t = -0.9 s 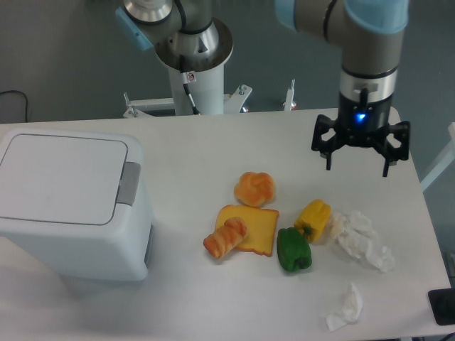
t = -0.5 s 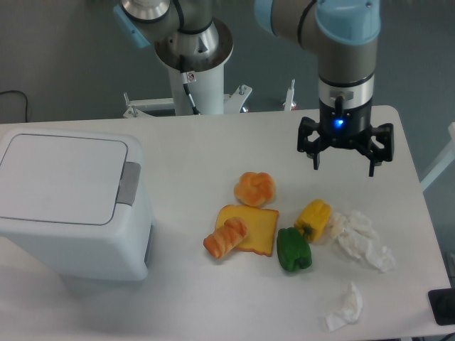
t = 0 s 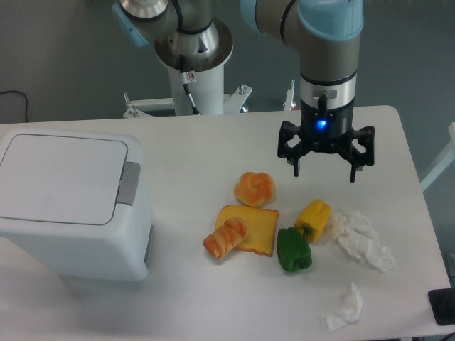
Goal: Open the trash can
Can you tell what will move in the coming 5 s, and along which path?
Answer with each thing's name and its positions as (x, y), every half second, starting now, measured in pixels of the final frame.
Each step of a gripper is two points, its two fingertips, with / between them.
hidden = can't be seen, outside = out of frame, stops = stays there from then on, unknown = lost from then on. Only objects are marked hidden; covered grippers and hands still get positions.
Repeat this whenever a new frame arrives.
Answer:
white trash can lid: (61, 179) (61, 179) (61, 179) (61, 179) (61, 179) (61, 179) (49, 171) (14, 148) (9, 150) (8, 154) (7, 158)
gripper: (349, 179)/(299, 172) (335, 178)/(283, 180) (293, 181)/(243, 185) (229, 186)/(178, 189) (199, 188)/(147, 189) (193, 189)/(141, 189) (191, 190)/(140, 191) (188, 191)/(137, 190) (188, 190)/(137, 190) (220, 192)/(167, 191) (276, 191)/(226, 185)

